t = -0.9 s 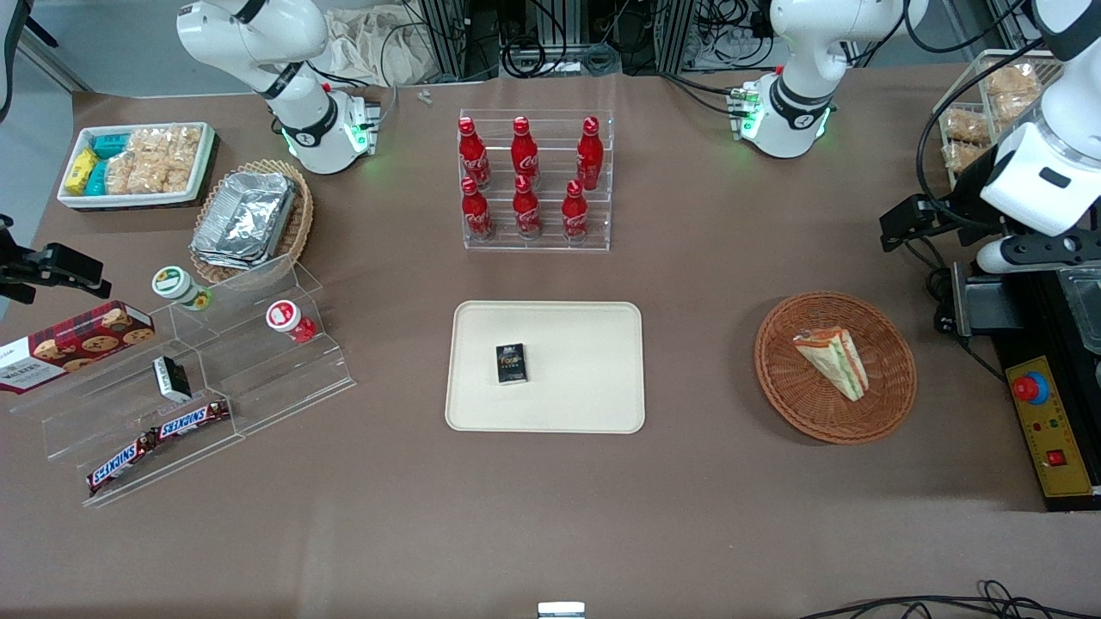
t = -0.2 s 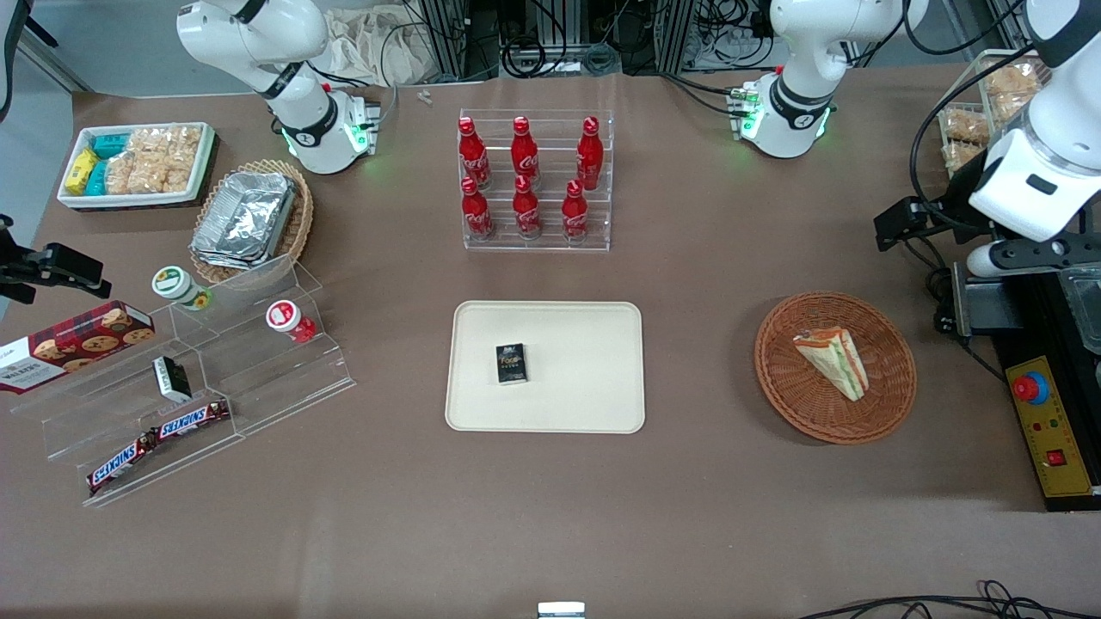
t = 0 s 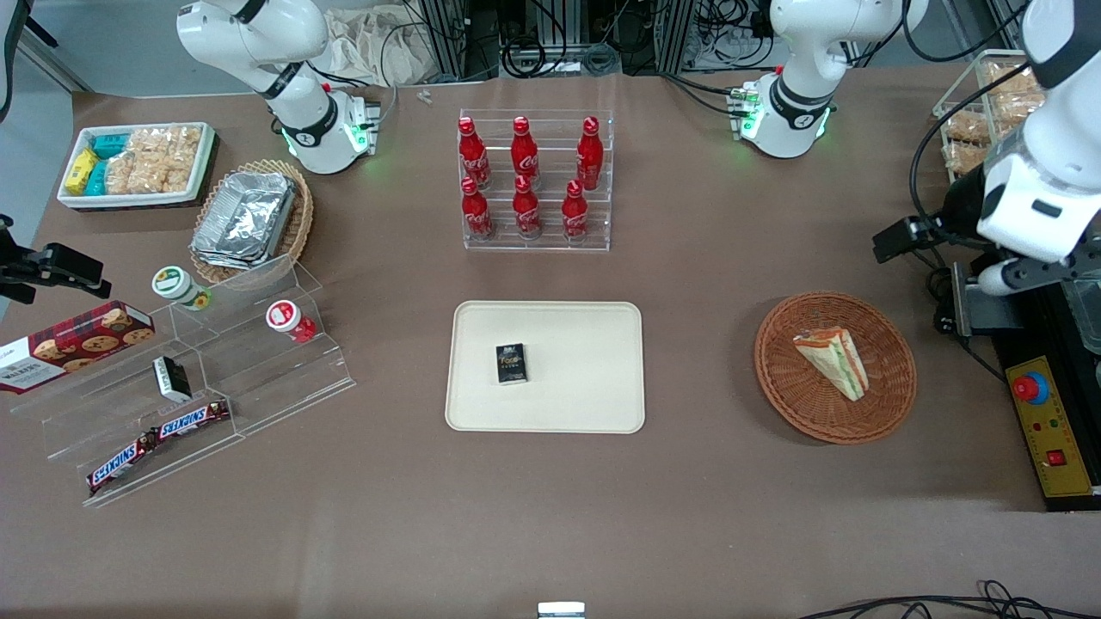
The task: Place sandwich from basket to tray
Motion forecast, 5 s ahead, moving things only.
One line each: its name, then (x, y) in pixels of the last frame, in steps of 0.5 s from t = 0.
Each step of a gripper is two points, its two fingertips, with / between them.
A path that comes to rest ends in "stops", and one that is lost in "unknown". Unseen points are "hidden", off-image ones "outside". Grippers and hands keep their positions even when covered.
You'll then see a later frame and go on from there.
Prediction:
wrapped triangular sandwich: (834, 361) (834, 361) (834, 361) (834, 361) (834, 361) (838, 359) (850, 342) (782, 319) (678, 338) (637, 351) (628, 357)
gripper: (883, 267)/(947, 250) (877, 315)/(927, 290) (860, 346)/(898, 318) (836, 363)/(867, 332) (822, 369)/(847, 342) (830, 362)/(837, 355) (856, 331)/(864, 327) (774, 306)/(784, 304) (672, 313)/(682, 313) (632, 330)/(641, 331) (618, 349)/(626, 350)

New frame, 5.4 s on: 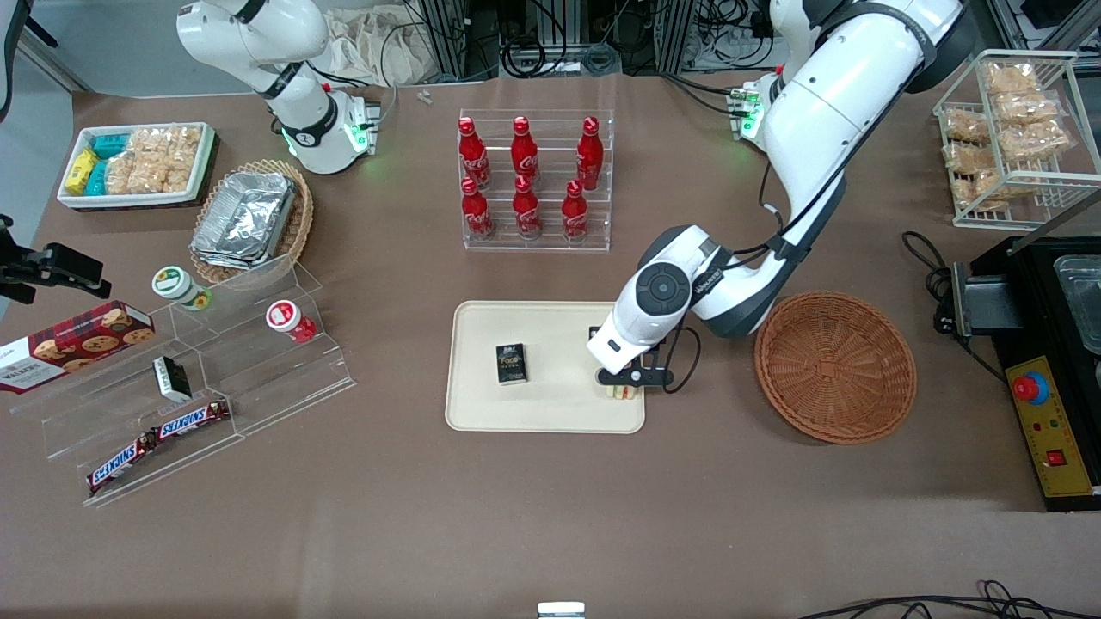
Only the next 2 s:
gripper: (612, 350)/(624, 350) (602, 356)/(647, 356) (666, 356)/(720, 350) (772, 297)/(833, 296) (851, 252)/(918, 246)

